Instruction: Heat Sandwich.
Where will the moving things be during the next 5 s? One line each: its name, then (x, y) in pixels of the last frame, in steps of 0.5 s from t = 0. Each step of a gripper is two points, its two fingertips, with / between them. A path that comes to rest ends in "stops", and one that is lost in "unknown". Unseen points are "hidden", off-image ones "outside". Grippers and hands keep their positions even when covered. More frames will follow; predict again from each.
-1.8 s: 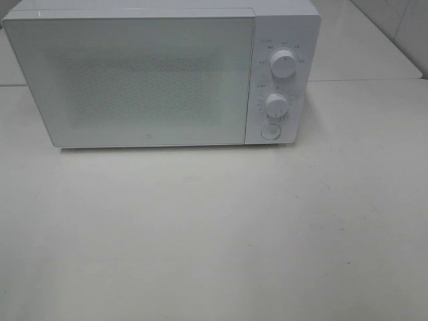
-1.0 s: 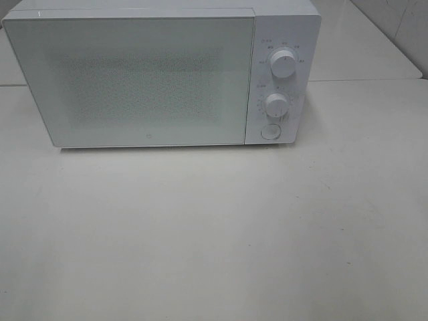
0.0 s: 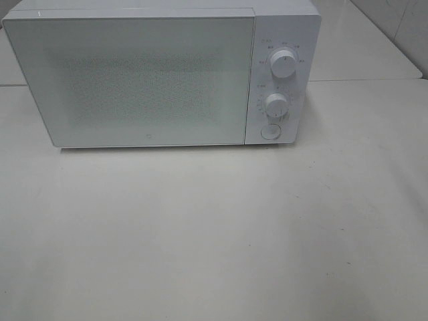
black robot gripper: outside (409, 71)/(416, 67) (380, 114)/(385, 110) (328, 146)/(331, 143) (302, 168)/(305, 166) (301, 164)/(304, 162) (301, 159)/(304, 161) (303, 158)/(304, 161) (300, 154)/(301, 158) (291, 145)/(292, 149) (281, 136)/(282, 140)

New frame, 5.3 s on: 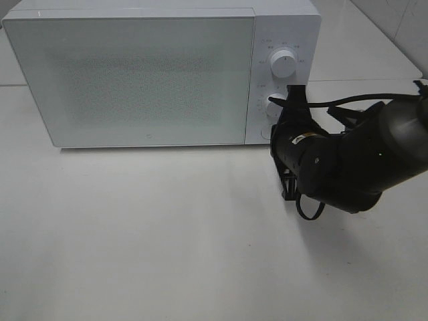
white microwave door: (139, 82) (139, 82) (139, 82) (139, 82) (139, 83) (121, 114) (79, 153) (63, 163) stops
black robot gripper: (276, 131)/(276, 135) (273, 130)/(273, 134) (270, 130)/(271, 133) (269, 129)/(270, 132) (268, 128)/(269, 132) (267, 128)/(268, 131) (267, 128)/(268, 131) (271, 128)/(271, 132) (273, 131)/(273, 135) (264, 140)/(265, 144) (252, 169)/(255, 172)

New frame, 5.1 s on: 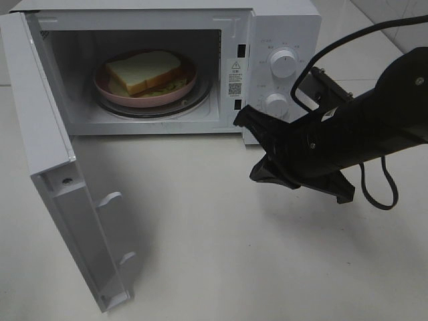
black robot gripper: (250, 175)/(253, 179) (253, 199)/(257, 203) (267, 202)/(273, 208) (281, 199)/(288, 208) (297, 204)/(300, 209) (300, 214)/(303, 219) (287, 192)/(289, 197) (242, 162)/(244, 168) (197, 131)/(200, 139) (174, 114)/(176, 129) (162, 101)/(164, 121)

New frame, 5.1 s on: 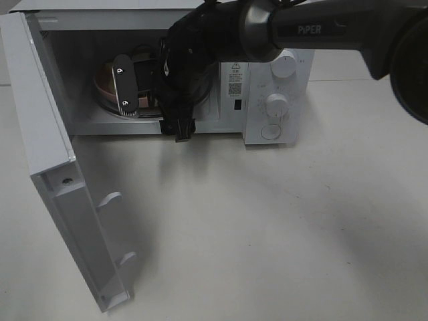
pink plate: (145, 79) (145, 79) (145, 79) (145, 73) (144, 76) (141, 75) (134, 69) (137, 72) (145, 80) (152, 90) (166, 107)
sandwich: (145, 73) (145, 73) (145, 73) (146, 66) (146, 73) (145, 74) (138, 70) (143, 76) (152, 85) (160, 96) (174, 112)
black robot gripper: (160, 99)/(162, 120) (154, 92)/(156, 113) (151, 91)/(153, 111) (144, 95)/(146, 110) (141, 102)/(143, 112) (142, 101)/(143, 109) (141, 94)/(143, 101) (153, 98)/(155, 106) (168, 109)/(171, 116) (180, 121)/(184, 129) (201, 140)/(205, 148)

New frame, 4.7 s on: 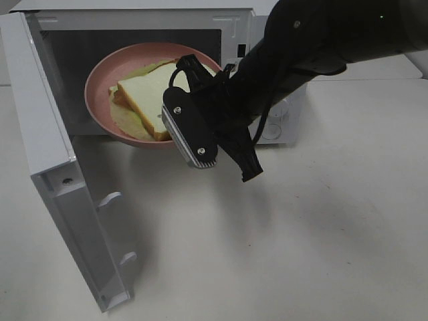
pink plate: (155, 94) (176, 117) (204, 134) (244, 147) (286, 161) (332, 176) (391, 175) (427, 170) (427, 189) (427, 213) (427, 225)
sandwich: (163, 100) (184, 123) (211, 138) (252, 152) (297, 168) (345, 183) (399, 179) (427, 170) hidden hidden hidden
black robot gripper: (187, 126)/(190, 134) (214, 152)/(218, 161) (246, 172)/(250, 181) (291, 191)/(292, 207) (338, 211)/(334, 236) (386, 226)/(375, 257) (418, 226)/(413, 248) (427, 210)/(427, 225) (427, 210)/(427, 223) (427, 223)/(427, 234) (417, 230)/(416, 240)

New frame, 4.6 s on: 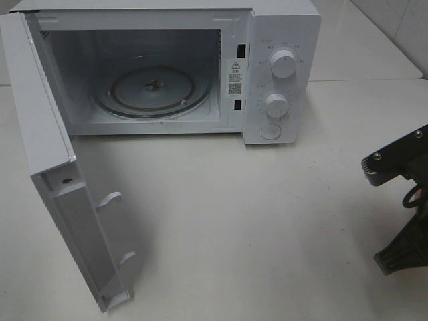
pink plate: (427, 217) (427, 227) (427, 232) (427, 219) (427, 217) (427, 226) stops
black robot gripper: (427, 226)/(427, 237) (414, 231)/(413, 241) (400, 233)/(397, 243) (389, 223)/(386, 232) (387, 221)/(384, 231) (386, 228)/(379, 239) (389, 223)/(363, 247) (395, 216)/(350, 254) (413, 215)/(379, 252) outside outside

